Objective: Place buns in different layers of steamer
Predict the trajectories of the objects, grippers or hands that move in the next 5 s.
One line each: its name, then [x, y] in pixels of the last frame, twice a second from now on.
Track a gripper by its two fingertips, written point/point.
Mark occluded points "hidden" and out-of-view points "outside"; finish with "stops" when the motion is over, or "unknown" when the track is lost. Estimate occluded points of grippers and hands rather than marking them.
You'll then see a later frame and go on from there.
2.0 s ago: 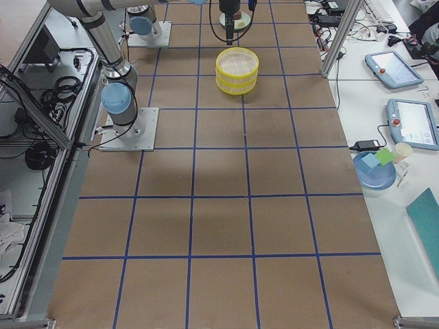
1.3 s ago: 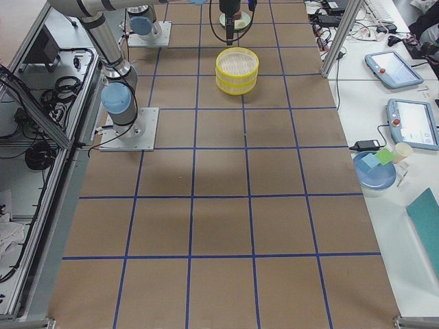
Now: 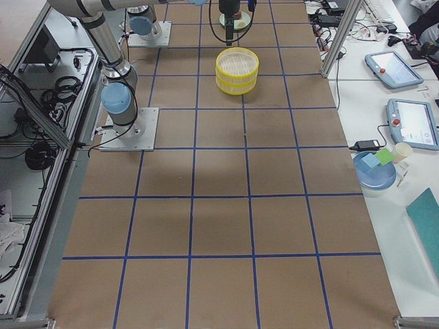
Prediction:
yellow steamer layer: [237, 66] [237, 66] [237, 66] [237, 66] [237, 66] [237, 66] [237, 64] [237, 61] [236, 57] [231, 45] [226, 36]
robot's left gripper: outside outside outside outside [238, 7]/[244, 11] [239, 16]/[245, 20] [237, 19]/[242, 23] [237, 21]/[242, 26] [239, 23]/[243, 27] [243, 23]/[244, 24] [251, 11]/[252, 12]
robot's right gripper: [229, 32]/[229, 45] [229, 32]/[229, 45] [229, 32]/[229, 46] [229, 35]/[229, 48] [237, 48]/[237, 61] [241, 67]/[242, 79] [240, 76]/[240, 84] [239, 79]/[239, 80] [237, 68]/[238, 69] [232, 52]/[232, 53] [226, 50]/[226, 51]

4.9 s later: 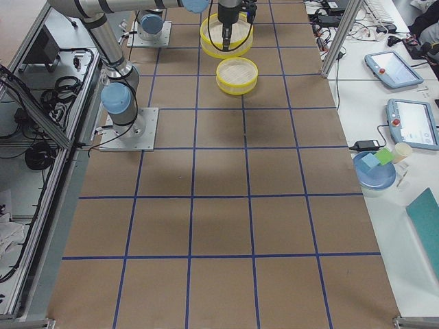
yellow steamer layer: [226, 36] [226, 39] [226, 42] [225, 44] [225, 45] [224, 45] [227, 47] [230, 48] [233, 50] [237, 60] [238, 64]
robot's left gripper: [250, 12]/[250, 12] [256, 17]/[256, 17] [254, 35]/[255, 35] [248, 50]/[249, 50] [242, 61]/[243, 61] [239, 57]/[247, 59] [247, 40]/[257, 42] [248, 15]/[254, 21] [241, 3]/[245, 11] [235, 8]/[238, 16] [234, 11]/[238, 19]
robot's right gripper: [226, 50]/[226, 51] [225, 52]/[225, 53] [226, 57]/[226, 59] [225, 59]/[225, 61] [225, 60]/[224, 61] [224, 60]/[224, 61] [225, 60]/[225, 61] [235, 60]/[235, 61] [234, 64]/[234, 65] [238, 72]/[238, 73] [238, 76]/[238, 77]

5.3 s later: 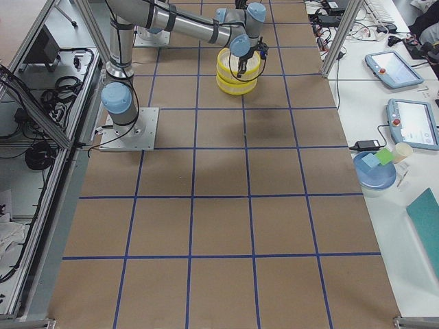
brown bun: hidden hidden hidden hidden hidden [251, 36] [250, 44] [249, 57] [248, 68] [245, 68] [244, 69]
robot's left gripper: [235, 15]/[239, 21] [236, 18]/[238, 21] [243, 17]/[244, 18] [251, 18]/[251, 18] [255, 23]/[256, 23] [251, 37]/[252, 37] [249, 49]/[250, 49] [239, 54]/[246, 55] [242, 43]/[252, 45] [250, 13]/[255, 18] outside
robot's right gripper: [239, 76]/[239, 77] [239, 77]/[239, 78] [238, 78]/[238, 79] [239, 71]/[239, 78] [233, 41]/[233, 54] [231, 24]/[232, 37] stops

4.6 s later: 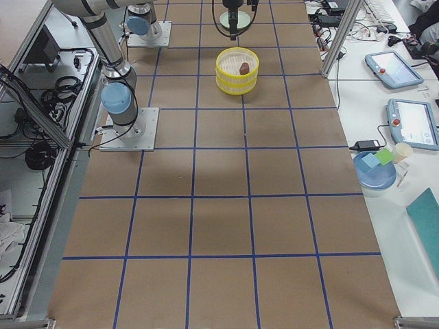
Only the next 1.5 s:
robot's left gripper: [248, 5]/[252, 11] outside outside outside

